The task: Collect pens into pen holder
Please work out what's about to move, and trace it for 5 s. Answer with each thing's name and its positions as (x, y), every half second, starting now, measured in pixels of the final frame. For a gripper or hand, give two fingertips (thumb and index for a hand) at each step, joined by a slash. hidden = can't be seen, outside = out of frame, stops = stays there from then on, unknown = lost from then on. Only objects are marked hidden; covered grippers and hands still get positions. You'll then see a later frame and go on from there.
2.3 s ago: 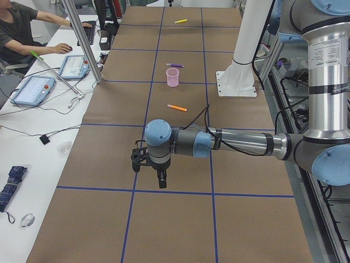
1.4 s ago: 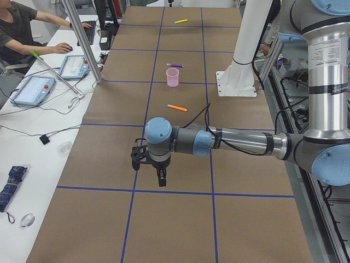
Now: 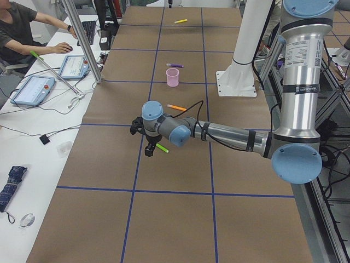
hand on the left: (67, 45)/(72, 48) (67, 45)/(72, 48) (60, 45)/(65, 48) (49, 44)/(54, 47) (39, 44)/(43, 47) (35, 53)/(39, 55) stops
hand on the right: (74, 36)/(77, 38) (74, 36)/(77, 38) (65, 38)/(68, 41) (52, 41)/(55, 45) (39, 44)/(41, 48) (39, 49)/(42, 52) stops
robot's left gripper: (152, 155)/(159, 141) (149, 151)/(159, 141) (150, 146)/(159, 137) (155, 145)/(164, 137) (156, 147)/(164, 140) (155, 148)/(163, 141) (156, 148)/(163, 142) (156, 148)/(163, 143) (157, 148)/(163, 143) (158, 148)/(162, 145) (161, 144)/(162, 143)

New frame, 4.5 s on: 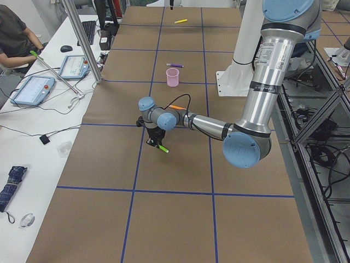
green pen: (160, 146) (162, 144) (163, 116) (165, 84) (168, 70) (171, 62) (171, 62) (170, 63) (172, 74) stops
robot's left gripper: (158, 148)/(162, 145) (161, 144)/(162, 142) (157, 121)/(159, 119) (162, 88)/(164, 87) (170, 65)/(172, 64) (171, 62)/(173, 61) (170, 63)/(172, 62) (169, 65)/(171, 64) (166, 65)/(173, 62) (162, 66)/(172, 62) (157, 83)/(165, 74)

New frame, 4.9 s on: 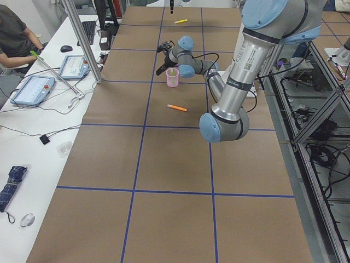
yellow pen: (181, 21) (181, 21) (181, 21) (181, 21) (181, 21) (181, 21) (181, 21) (180, 21) (179, 22) (173, 25) (167, 28)
robot's left gripper: (157, 79)/(165, 72) (158, 93)/(166, 84) (159, 97)/(166, 87) (159, 97)/(166, 86) (159, 96)/(166, 86) (159, 96)/(166, 86) (159, 96)/(166, 86) (159, 95)/(166, 85) (160, 95)/(166, 84) (160, 94)/(167, 83) (161, 97)/(168, 86)
robot's right gripper: (172, 15)/(172, 10) (174, 17)/(173, 12) (177, 20)/(175, 16) (180, 22)/(178, 18) (180, 22)/(179, 19) (181, 23)/(179, 20) (181, 23)/(179, 21) (181, 23)/(180, 22) (180, 23)/(179, 22) (174, 21)/(173, 20) (166, 20)/(166, 19)

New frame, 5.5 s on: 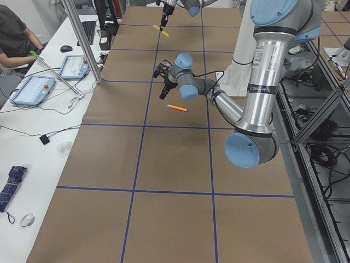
yellow pen: (161, 31) (167, 48) hidden hidden hidden hidden hidden hidden hidden hidden hidden
robot's left gripper: (161, 98)/(168, 87) (161, 98)/(167, 87) (161, 98)/(167, 87) (161, 98)/(167, 87) (161, 99)/(167, 88) (162, 99)/(167, 89) (161, 100)/(168, 92) (168, 104)/(175, 96) (170, 107)/(175, 99) (170, 108)/(176, 100) (173, 109)/(178, 102)
robot's right gripper: (161, 32)/(161, 32) (166, 51)/(166, 51) (168, 58)/(168, 58) (166, 62)/(166, 62) (167, 64)/(167, 62) (169, 61)/(168, 58) (167, 57)/(167, 54) (164, 46)/(165, 44) (164, 36)/(165, 34) stops

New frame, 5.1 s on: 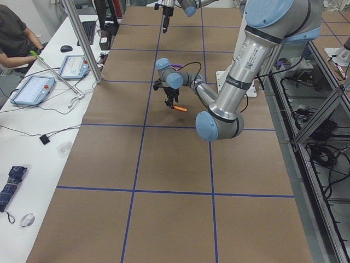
orange pen: (177, 108) (177, 108) (177, 108) (175, 99) (173, 84) (171, 68) (171, 61) (171, 63) (170, 64) (170, 69) (171, 74)
robot's left gripper: (174, 109)/(178, 103) (174, 109)/(177, 105) (175, 109)/(176, 107) (174, 103)/(175, 101) (166, 79)/(168, 77) (168, 62)/(170, 61) (169, 61)/(170, 60) (169, 62)/(171, 61) (168, 63)/(169, 62) (166, 65)/(170, 63) (159, 66)/(167, 62)

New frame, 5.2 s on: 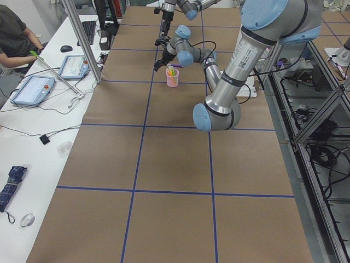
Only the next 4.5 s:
hand on the left: (35, 55)/(39, 57) (35, 55)/(39, 57) (35, 55)/(39, 57) (35, 55)/(39, 57) (35, 55)/(39, 57) (35, 55)/(39, 57) (35, 55)/(39, 57) (35, 54)/(39, 56) (35, 49)/(39, 52) (36, 44)/(40, 48)
hand on the right: (40, 50)/(43, 53) (40, 50)/(43, 53) (40, 50)/(43, 53) (40, 50)/(43, 53) (41, 50)/(44, 52) (40, 48)/(42, 50) (19, 25)/(20, 24) (4, 9)/(4, 5) (22, 28)/(23, 28) (40, 47)/(42, 51)
robot's left gripper: (156, 71)/(165, 66) (151, 77)/(159, 70) (147, 79)/(154, 69) (146, 82)/(153, 71) stops
robot's right gripper: (163, 38)/(166, 37) (168, 51)/(171, 47) (171, 59)/(174, 54) (171, 62)/(174, 57) (173, 65)/(175, 60) (174, 66)/(176, 62) stops

